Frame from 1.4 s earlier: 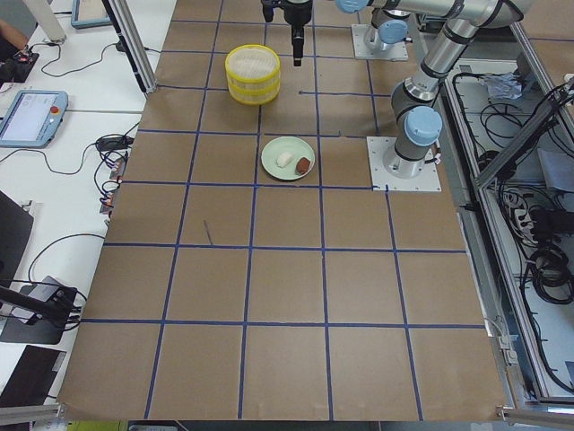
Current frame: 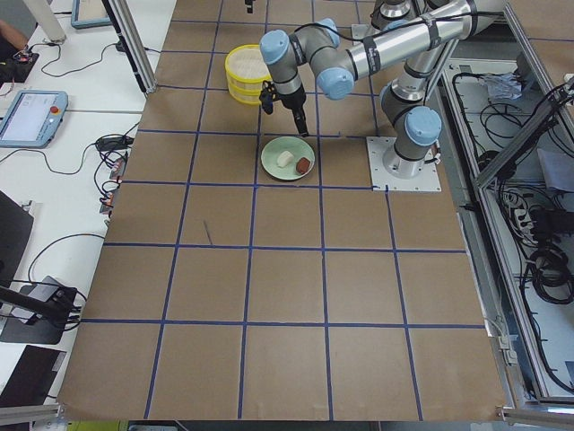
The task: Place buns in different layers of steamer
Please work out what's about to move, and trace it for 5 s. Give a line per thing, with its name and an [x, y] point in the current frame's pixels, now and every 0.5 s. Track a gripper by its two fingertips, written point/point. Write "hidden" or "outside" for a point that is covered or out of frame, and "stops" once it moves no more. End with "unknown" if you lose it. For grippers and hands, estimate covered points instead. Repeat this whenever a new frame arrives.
white bun: [284, 159] [284, 159] [284, 159] [279, 152] [266, 135] [253, 116] [246, 86] [247, 75] [248, 82] hidden hidden
yellow steamer layer: [253, 67] [253, 67] [253, 67] [252, 64] [251, 54] [250, 44] [253, 29] [254, 23] [254, 26] [252, 37] [250, 47]
left gripper: [249, 13]/[249, 9] [251, 28]/[251, 23] [253, 42]/[253, 37] [255, 47]/[255, 42] [254, 37]/[254, 32] [254, 27]/[254, 22] [254, 11]/[254, 7] [253, 6]/[253, 2] [253, 8]/[253, 4] [253, 20]/[253, 15] [254, 31]/[254, 26]
right gripper: [304, 136]/[306, 132] [294, 147]/[296, 142] [284, 157]/[287, 151] [274, 156]/[276, 150] [263, 138]/[265, 132] [253, 119]/[254, 113] [246, 88]/[247, 83] [246, 77]/[247, 72] [249, 86]/[250, 81] [255, 110]/[256, 104] [262, 132]/[264, 127]

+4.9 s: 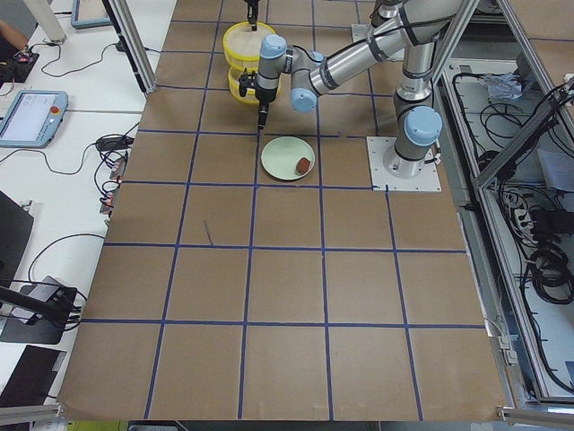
brown bun: [303, 165] [303, 165] [303, 165] [303, 165] [291, 152] [269, 127] [262, 88] [257, 62] hidden hidden [268, 61]
yellow steamer layer: [250, 46] [251, 54] [251, 62] [252, 65] stops
left gripper: [254, 30]/[254, 24] [255, 38]/[255, 32] [256, 46]/[256, 41] [257, 50]/[257, 44] [258, 50]/[258, 44] [258, 50]/[258, 43] outside outside outside outside outside
right gripper: [260, 129]/[262, 124] [275, 148]/[277, 141] [290, 166]/[291, 159] [297, 169]/[298, 163] [286, 155]/[287, 149] [265, 129]/[266, 124] [259, 92]/[261, 86] [255, 66]/[259, 60] [257, 60]/[262, 54] [254, 73]/[258, 67] [251, 88]/[252, 82]

